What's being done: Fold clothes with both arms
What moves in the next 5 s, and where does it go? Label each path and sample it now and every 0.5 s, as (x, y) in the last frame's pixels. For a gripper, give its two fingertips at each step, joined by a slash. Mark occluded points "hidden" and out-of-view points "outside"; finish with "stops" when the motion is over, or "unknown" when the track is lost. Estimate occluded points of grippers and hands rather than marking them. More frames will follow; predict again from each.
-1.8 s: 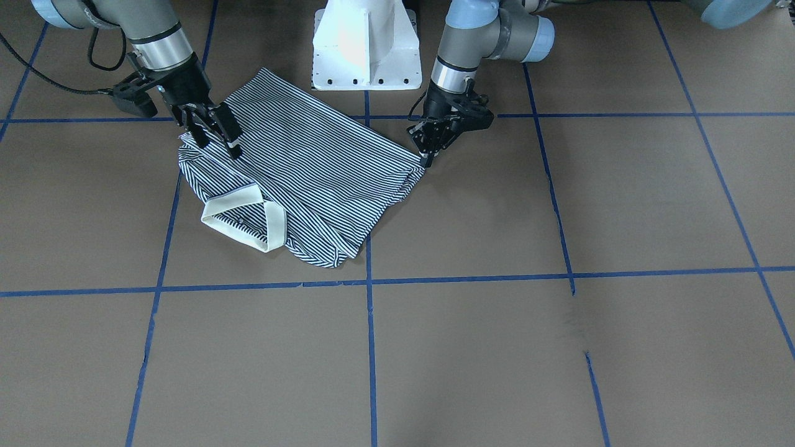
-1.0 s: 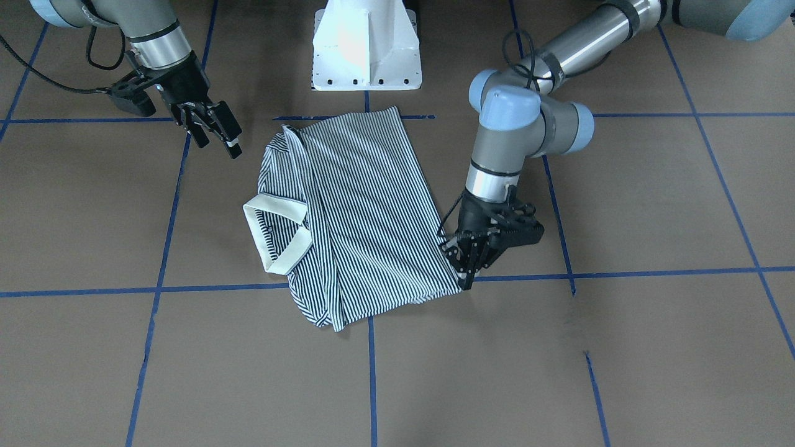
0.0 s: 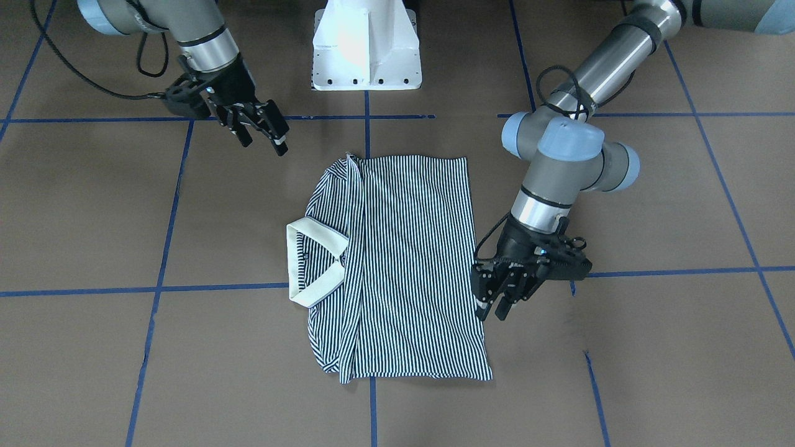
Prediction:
robot's left gripper: (498, 321)/(479, 321) (507, 275)/(490, 275) (512, 273)/(495, 272) stops
robot's right gripper: (285, 154)/(253, 145) (359, 146)/(320, 139) (372, 153)/(332, 151) (358, 159)/(317, 158) (319, 160)/(278, 161) (338, 159)/(296, 162) (371, 170)/(329, 174) (373, 178)/(342, 181) (359, 181)/(351, 182) (342, 180)/(342, 180) (328, 178)/(328, 178)

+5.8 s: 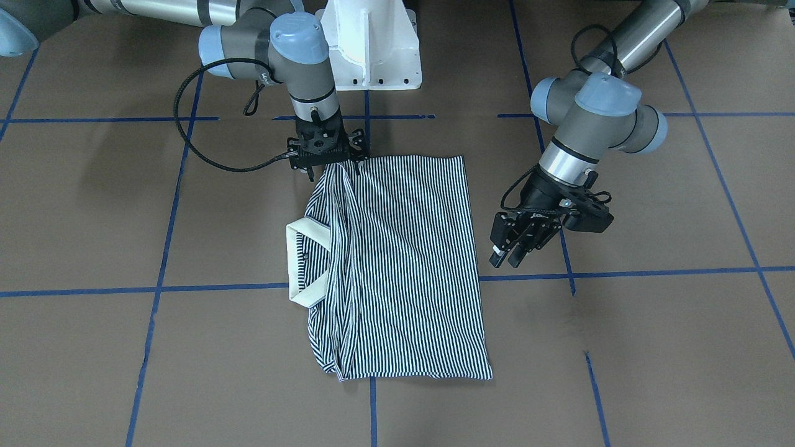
robot's right gripper: (356, 173)/(316, 179) (362, 174)/(335, 178) (346, 179)/(345, 179) (326, 178)/(326, 178) (324, 177)/(322, 177) (328, 177)/(315, 179) (335, 176)/(316, 175) (341, 175)/(317, 169) (344, 175)/(319, 167) (343, 178)/(318, 168) (348, 183)/(324, 174)

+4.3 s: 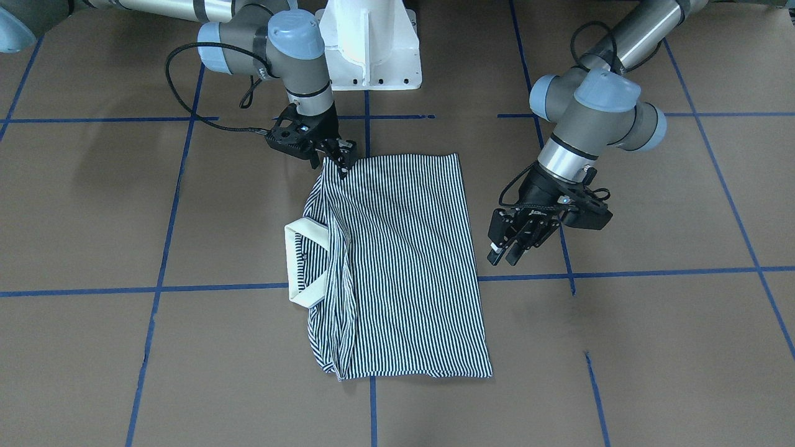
robot's left gripper: (508, 265)/(490, 265) (507, 264)/(490, 264) (506, 263)/(489, 262) (505, 262)/(488, 261) (505, 261)/(487, 260) (473, 192)/(456, 192) (458, 158)/(441, 161) (458, 158)/(441, 162) (458, 158)/(441, 162) (461, 159)/(445, 163) (455, 162)/(447, 164)
robot's right gripper: (344, 176)/(319, 167) (345, 181)/(320, 171) (346, 183)/(325, 175) (338, 178)/(333, 176) (336, 174)/(334, 173) (333, 168)/(332, 168) stops

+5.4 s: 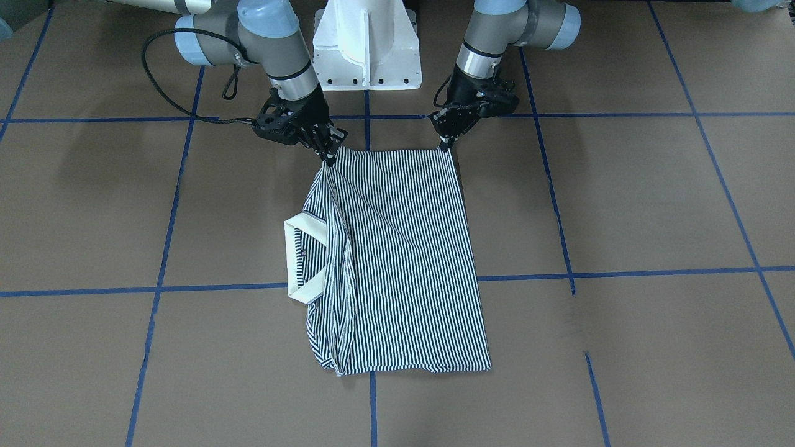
striped shirt with white collar: (390, 263) (384, 252) (379, 240) (379, 248) (381, 261) (379, 263) (378, 265) stops
robot's left gripper: (443, 152)/(443, 152) (433, 90)/(432, 90) (442, 136)/(441, 136) (457, 209)/(456, 209) (476, 307)/(472, 308) (503, 302)/(482, 303) (437, 259)/(437, 259) (403, 259)/(403, 259) (415, 314)/(415, 314) (431, 352)/(430, 352) (485, 297)/(485, 297)
robot's right gripper: (331, 163)/(330, 162) (307, 125)/(305, 125) (315, 178)/(313, 178) (324, 239)/(323, 238) (335, 322)/(319, 312) (318, 346)/(280, 323) (303, 323)/(266, 302) (301, 314)/(264, 295) (295, 309)/(259, 290) (308, 298)/(272, 281) (275, 285)/(240, 270)

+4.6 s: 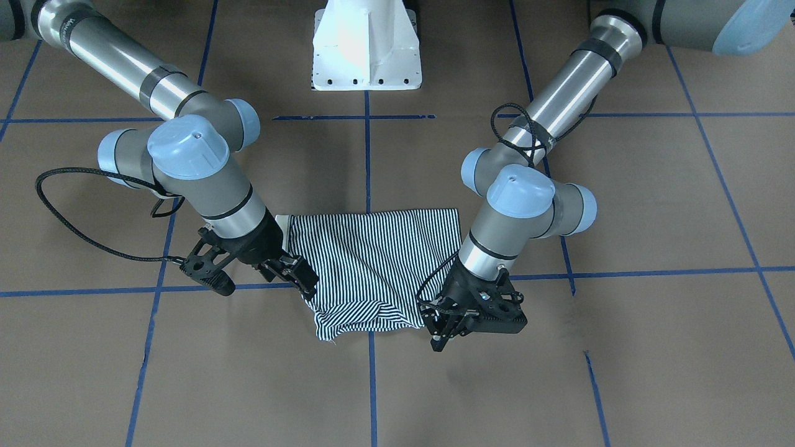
robot's left gripper: (434, 350)/(434, 350) (500, 286)/(499, 286) (682, 263)/(682, 263) outside outside outside outside stops
robot's right gripper: (310, 296)/(274, 279) (258, 285)/(222, 270) (62, 274)/(20, 267) outside outside outside outside stops

